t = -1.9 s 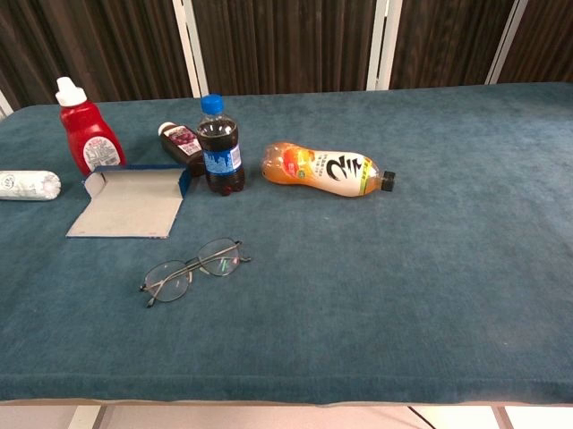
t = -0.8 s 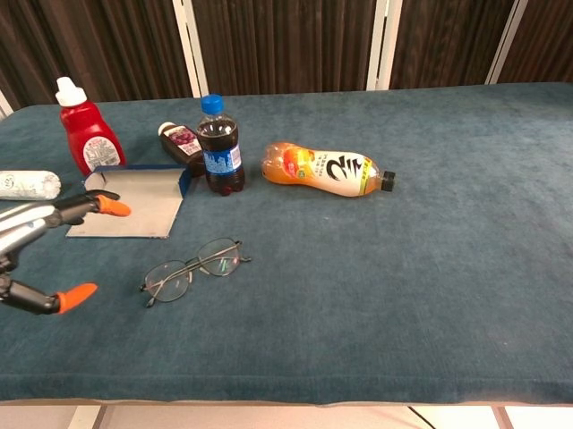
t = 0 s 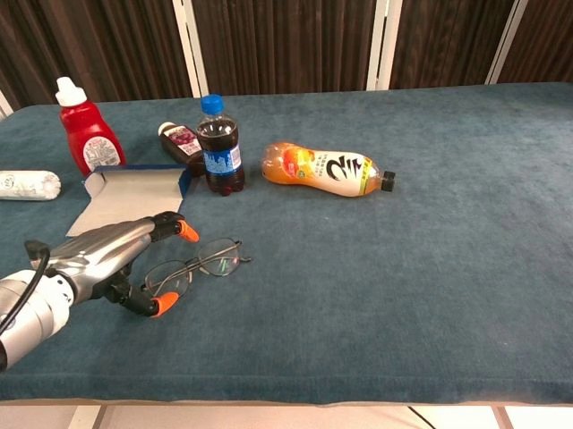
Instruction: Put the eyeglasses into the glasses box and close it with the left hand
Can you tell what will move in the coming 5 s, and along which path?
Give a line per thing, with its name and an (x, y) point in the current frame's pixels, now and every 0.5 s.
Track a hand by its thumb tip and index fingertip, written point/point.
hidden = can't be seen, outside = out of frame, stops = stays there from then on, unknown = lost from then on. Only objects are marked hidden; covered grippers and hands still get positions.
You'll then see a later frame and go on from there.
wire-frame eyeglasses: (193, 270) (198, 278) (182, 305) (171, 303) (141, 258) (95, 183) (123, 183) (126, 188) stops
robot hand with orange fingertips: (176, 296)/(197, 240) (182, 305)/(200, 265) (176, 311)/(180, 298) (173, 299)/(172, 295) (136, 255)/(134, 250) (93, 181)/(92, 177) (122, 180)/(120, 175) (126, 185)/(124, 180) (126, 186)/(125, 182) (127, 184)/(132, 172) (129, 181)/(138, 154)

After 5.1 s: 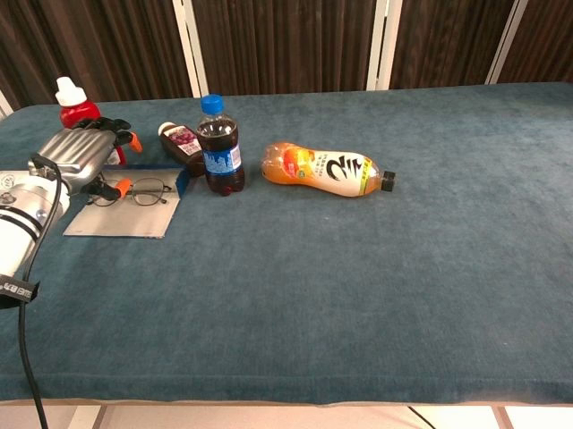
blue glasses box: (128, 201) (128, 201) (128, 201) (128, 201) (128, 201) (128, 197) (126, 186) (127, 185) (127, 189) (122, 197) (121, 198)
robot hand with orange fingertips: (129, 181)/(140, 151) (133, 204)/(147, 169) (93, 238)/(109, 212) (107, 240)/(118, 217) (115, 241)/(122, 221) (117, 234)/(121, 216) (117, 218)/(120, 203) (111, 211)/(111, 204) (109, 208)/(108, 203) (97, 198)/(96, 192) (99, 196)/(97, 189)

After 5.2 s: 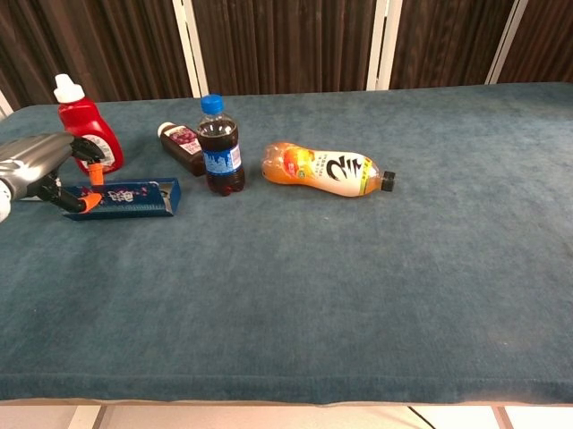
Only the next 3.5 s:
blue glasses box: (120, 198) (127, 189) (127, 183) (123, 183) stops
robot hand with orange fingertips: (100, 196)/(98, 188) (107, 181)/(104, 174) (114, 173)/(111, 164) (111, 171)/(111, 150) (104, 163)/(111, 127) (100, 150)/(108, 113) outside outside

